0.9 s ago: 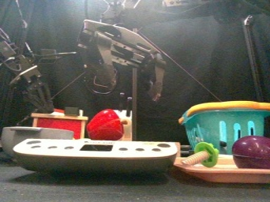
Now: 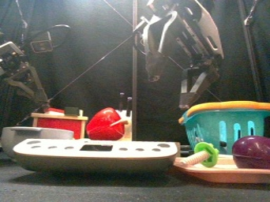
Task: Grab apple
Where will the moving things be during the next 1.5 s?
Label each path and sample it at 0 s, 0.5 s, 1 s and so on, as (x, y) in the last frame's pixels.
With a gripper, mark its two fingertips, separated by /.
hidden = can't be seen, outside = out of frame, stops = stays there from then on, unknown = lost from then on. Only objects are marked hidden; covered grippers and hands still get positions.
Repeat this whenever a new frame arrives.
left gripper: (48, 108)/(44, 111) (55, 95)/(51, 98) (70, 69)/(73, 84) (104, 119)/(95, 118)
right gripper: (154, 81)/(184, 108) (149, 42)/(152, 62) (170, 71)/(175, 75) (174, 59)/(178, 65)

